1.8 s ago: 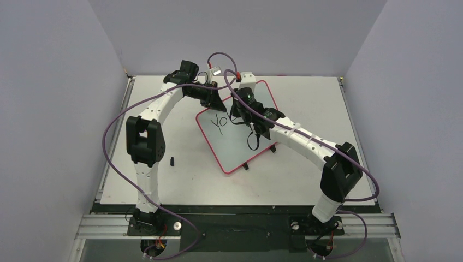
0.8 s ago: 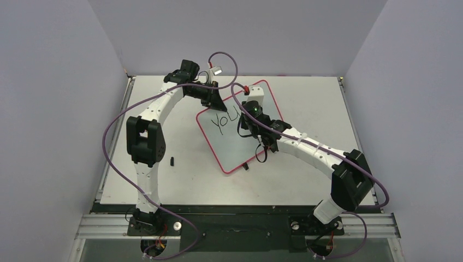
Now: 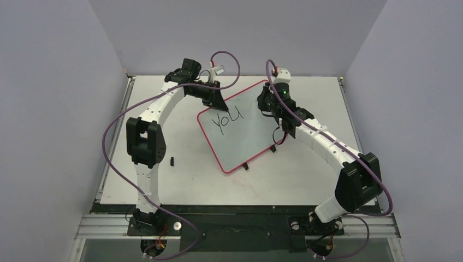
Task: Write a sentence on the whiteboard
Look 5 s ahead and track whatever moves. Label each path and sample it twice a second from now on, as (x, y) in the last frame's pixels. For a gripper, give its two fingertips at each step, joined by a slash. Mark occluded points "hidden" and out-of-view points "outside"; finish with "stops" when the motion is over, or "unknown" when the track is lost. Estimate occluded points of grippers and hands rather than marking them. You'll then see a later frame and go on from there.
robot's right gripper: (259, 98)/(261, 98) (254, 94)/(256, 94) (247, 101)/(249, 101) (252, 112)/(254, 112) (261, 103)/(263, 104) (261, 100)/(263, 100) (258, 100)/(261, 100) (257, 99)/(259, 100) (258, 105)/(260, 106) (258, 101)/(260, 101) (258, 99)/(260, 99)

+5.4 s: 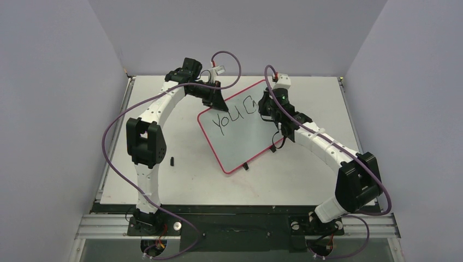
robot's right gripper: (260, 103)/(262, 103) (267, 101)/(269, 101) (263, 95)/(265, 95) (262, 97)/(264, 97) (265, 104)/(267, 104) (262, 95)/(264, 96) (266, 92)/(268, 93) (268, 101)/(270, 101) (270, 107)/(272, 107) (253, 121)/(255, 121) (232, 131)/(234, 131)

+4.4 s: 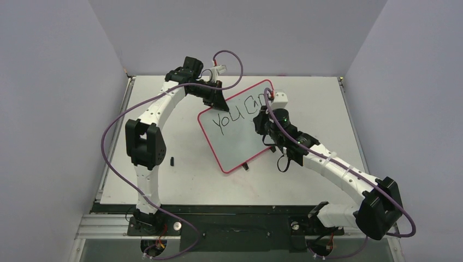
robot's right gripper: (255, 119)/(257, 119) (234, 130)/(236, 129) (226, 138)/(228, 137) (228, 148)/(230, 147) (227, 145)/(229, 144) (220, 144)/(222, 144) (217, 148)/(219, 147) (223, 152)/(225, 151) (217, 137)/(219, 136) (218, 136)/(220, 135) (222, 146)/(224, 145)

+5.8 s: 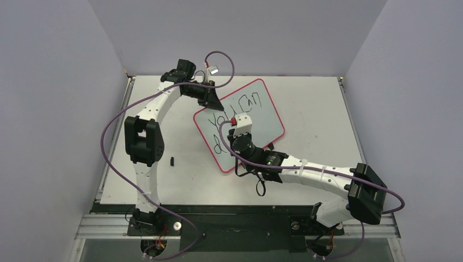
robot's right gripper: (231, 137)/(233, 137) (226, 138)/(228, 137) (225, 139)/(227, 138) (228, 145)/(230, 145) (229, 138)/(231, 137) (223, 138)/(225, 137) (235, 132)/(238, 131) (237, 132)/(239, 132) (236, 132)/(238, 132) (241, 128)/(243, 128) (242, 126)/(244, 126)

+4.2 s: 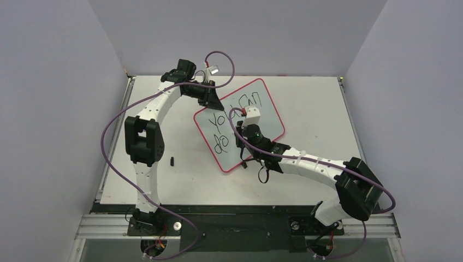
robot's right gripper: (236, 132)/(239, 131) (241, 128)/(244, 128) (239, 123)/(241, 123) (236, 123)/(238, 123) (241, 138)/(243, 138) (246, 137)/(249, 136) (246, 122)/(248, 122) (243, 120)/(246, 120) (246, 125)/(248, 125) (249, 136)/(251, 135) (246, 128)/(249, 128)

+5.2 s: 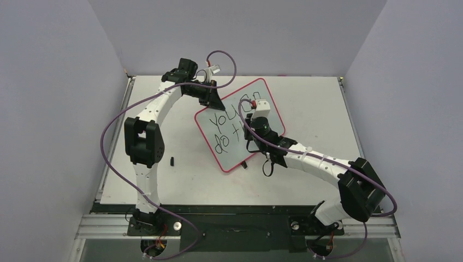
robot's right gripper: (246, 125)/(248, 125) (249, 122)/(251, 122) (254, 131)/(256, 131) (256, 126)/(258, 126) (256, 118)/(258, 118) (255, 118)/(257, 118) (260, 128)/(262, 128) (262, 129)/(264, 129) (254, 114)/(256, 114) (255, 113)/(257, 113) (258, 112)/(260, 113)

